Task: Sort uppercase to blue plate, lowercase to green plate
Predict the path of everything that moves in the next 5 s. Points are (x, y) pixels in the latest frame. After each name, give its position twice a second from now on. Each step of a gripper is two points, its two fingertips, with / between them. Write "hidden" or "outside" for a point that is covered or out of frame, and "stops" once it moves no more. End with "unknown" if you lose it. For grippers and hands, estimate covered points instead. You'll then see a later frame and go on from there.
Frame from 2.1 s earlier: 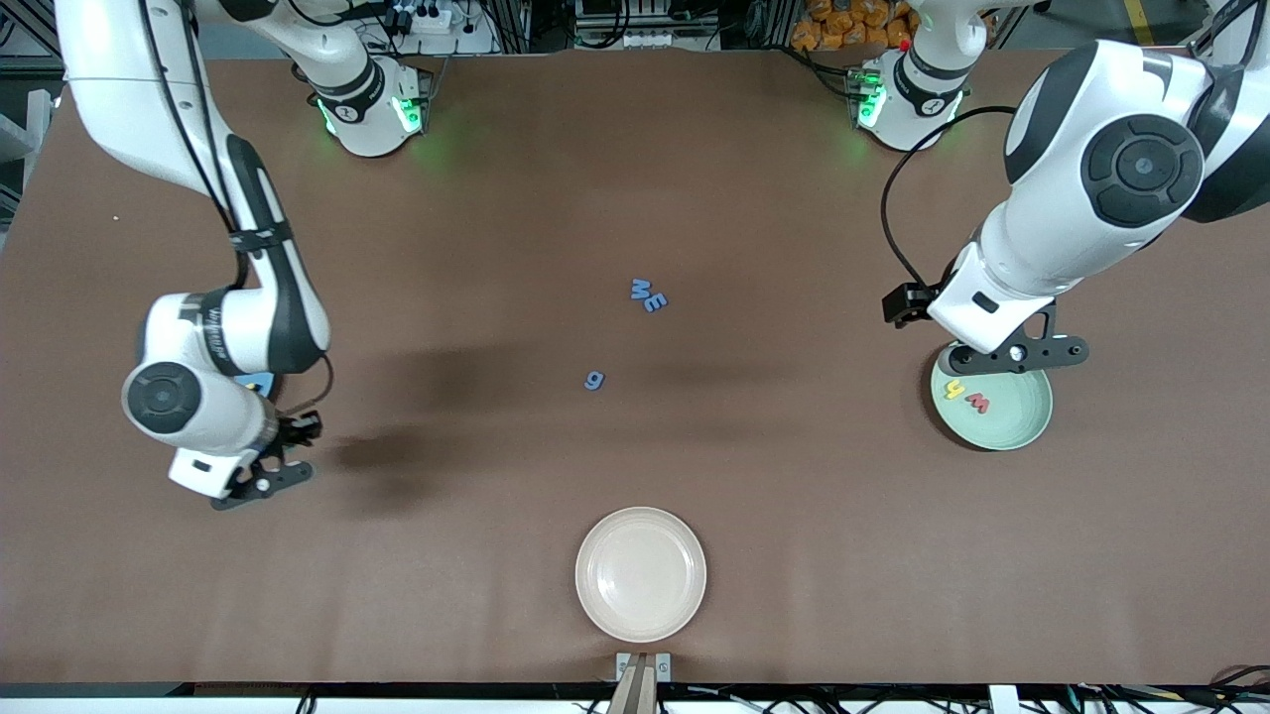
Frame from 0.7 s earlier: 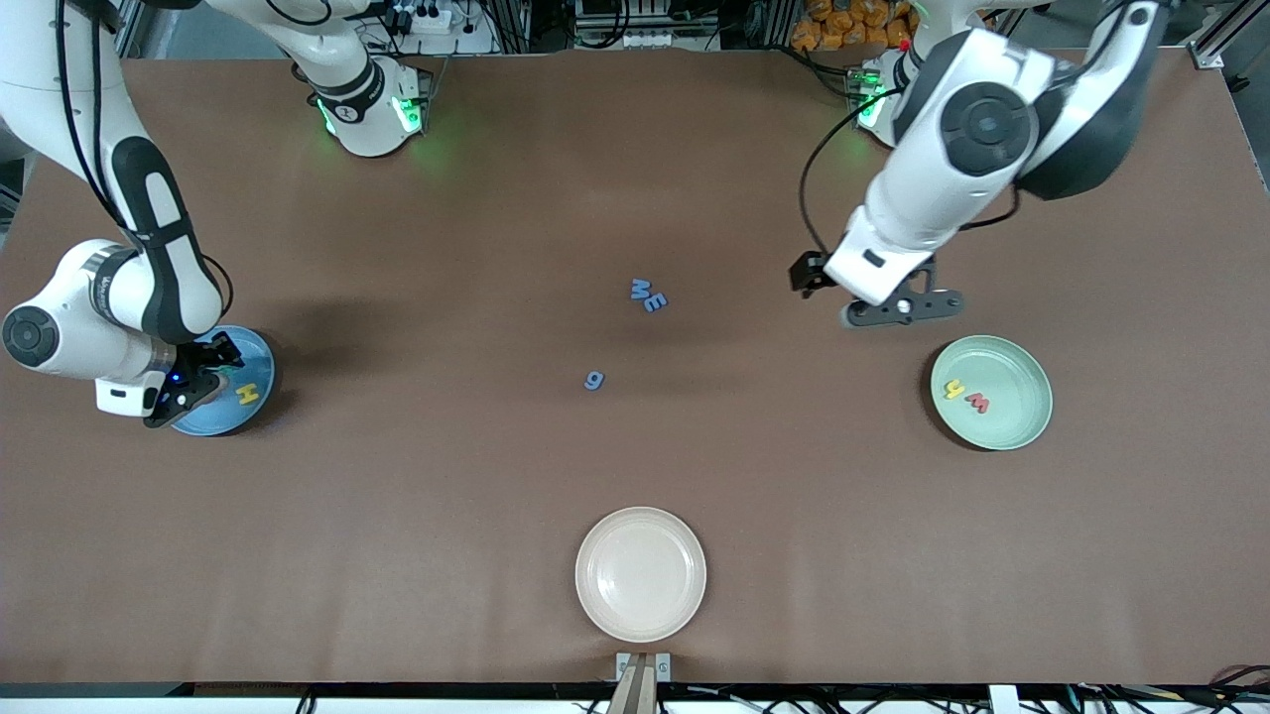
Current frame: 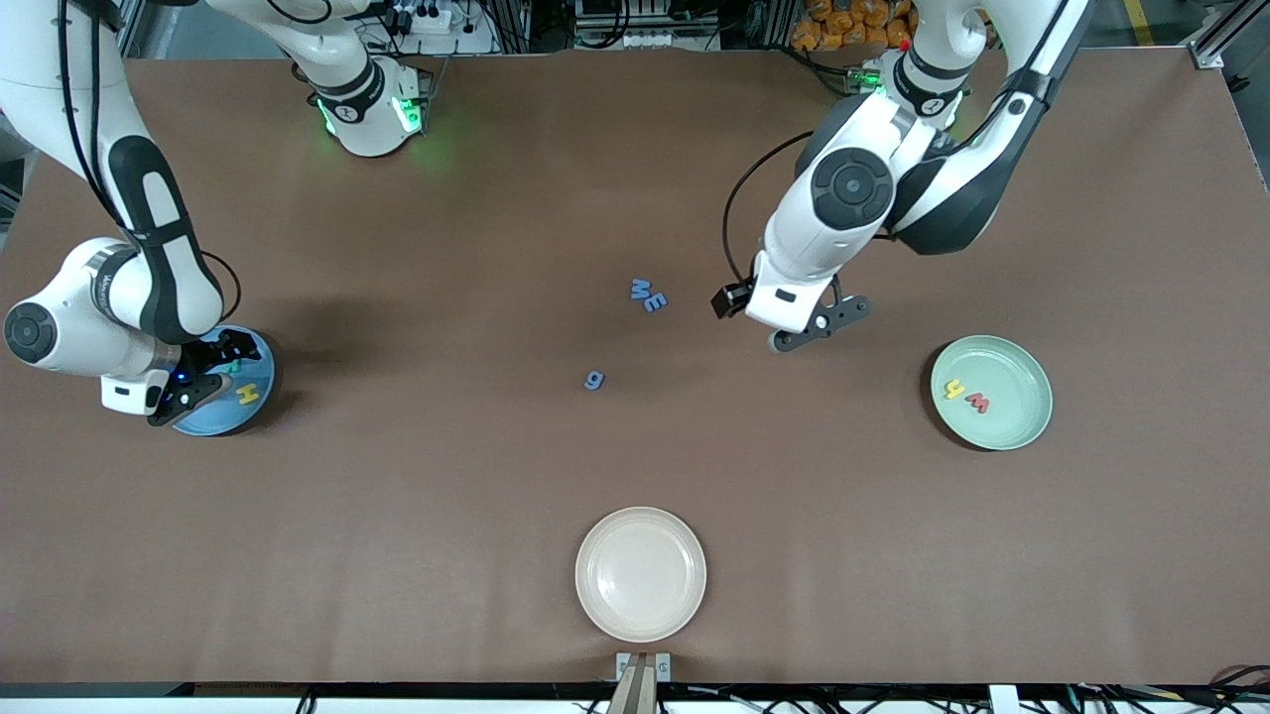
robot's left gripper: (729, 312)/(784, 287) (687, 315)/(736, 286) (660, 308)/(705, 282) (649, 320)/(693, 298) (640, 311)/(684, 291) (642, 315)/(685, 296) (637, 320)/(679, 301) (635, 318)/(670, 301) (634, 316)/(662, 301) (642, 322)/(660, 312) (705, 359)/(726, 349)
robot's right gripper: (218, 380)/(256, 355) (224, 389)/(265, 368) (236, 398)/(278, 380) (279, 408)/(323, 390) (306, 407)/(350, 390) stops

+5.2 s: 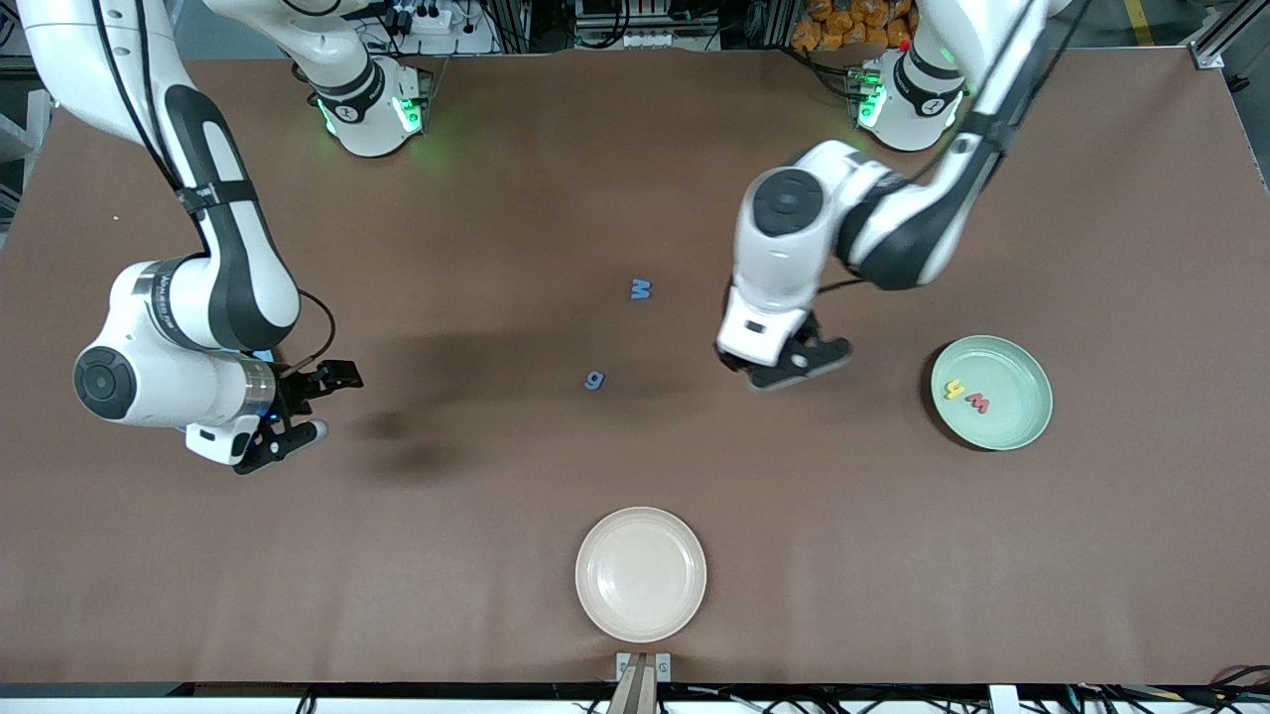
robot's left gripper: (750, 373)/(775, 364) (871, 382)/(900, 378) (976, 382)/(1005, 381) (999, 372)/(1024, 371) (984, 377)/(1007, 377) (973, 378)/(1020, 377) (939, 392)/(997, 392) (866, 393)/(927, 389) (836, 401)/(898, 395) (774, 396)/(838, 393) (694, 389)/(757, 391)
robot's right gripper: (311, 405)/(358, 381) (359, 369)/(412, 352) (455, 316)/(514, 310) (566, 270)/(620, 281) (605, 256)/(655, 270) (615, 274)/(660, 289) (617, 281)/(657, 295) (623, 287)/(657, 299) (635, 293)/(653, 298) (611, 315)/(630, 319) (540, 361)/(560, 362)

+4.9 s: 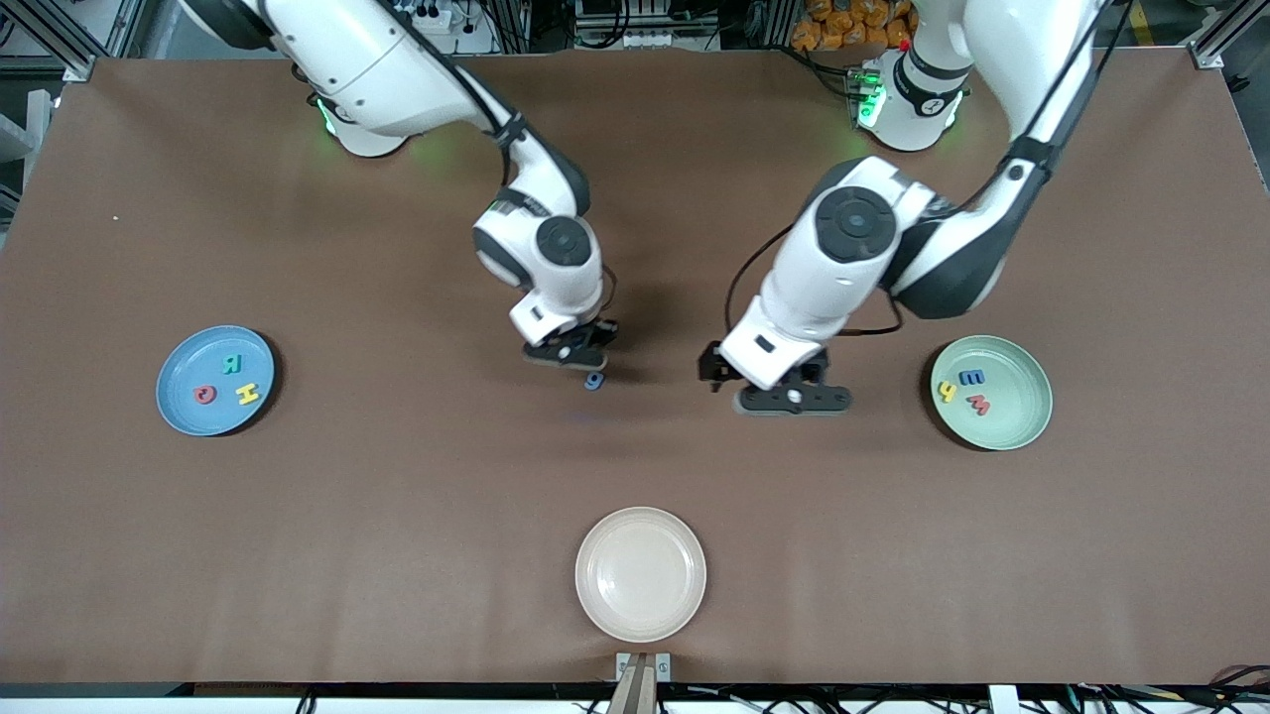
blue lowercase letter g: (593, 379) (593, 379) (593, 379) (593, 379) (593, 379) (593, 379) (593, 379) (593, 379) (593, 379) (605, 387) (617, 394)
robot's left gripper: (715, 388)/(779, 388) (645, 392)/(707, 396) (588, 378)/(646, 389) (562, 382)/(617, 400) (556, 379)/(607, 399) (566, 378)/(612, 396) (579, 381)/(617, 395) (577, 373)/(613, 386) (580, 373)/(613, 385) (582, 375)/(610, 385) (589, 379)/(602, 384)
robot's right gripper: (567, 345)/(586, 348) (475, 393)/(496, 392) (386, 426)/(407, 421) (305, 431)/(326, 423) (224, 418)/(246, 408) (179, 389)/(199, 378) (174, 378)/(192, 367) (186, 381)/(204, 370) (186, 381)/(203, 369) (183, 377)/(199, 364) (178, 379)/(206, 359)

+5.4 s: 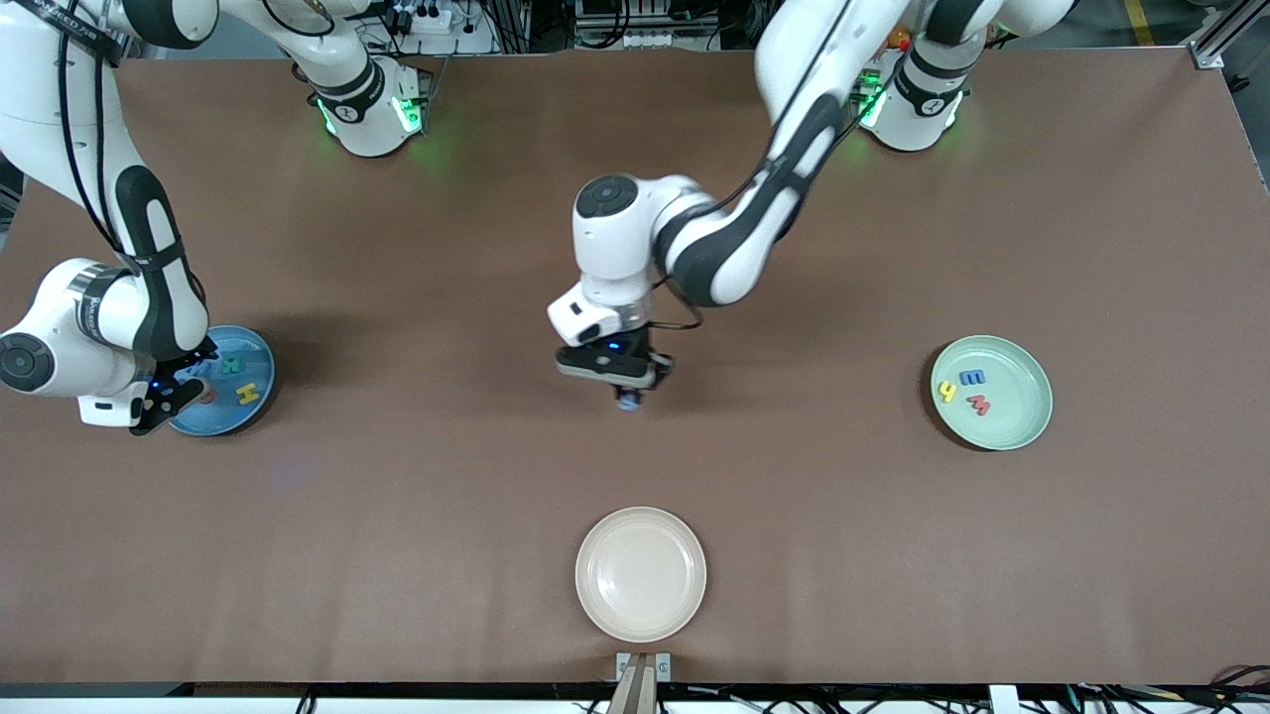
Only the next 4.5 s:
blue lowercase letter g: (627, 401) hidden hidden hidden hidden (994, 359) stops
robot's left gripper: (624, 398)/(640, 401) (902, 406)/(924, 407) (967, 368)/(986, 367) (990, 364)/(1007, 362) (974, 355)/(989, 353) (990, 367)/(1018, 363) (1034, 377)/(1102, 370) (1049, 362)/(1129, 359) (1080, 335)/(1166, 331) (1090, 304)/(1179, 299)
robot's right gripper: (176, 381)/(211, 355) (182, 392)/(220, 369) (193, 401)/(235, 383) (200, 393)/(247, 379) (178, 381)/(233, 366) (149, 337)/(221, 322) (112, 324)/(191, 310) (99, 318)/(179, 303) (89, 317)/(172, 304) (78, 317)/(163, 305)

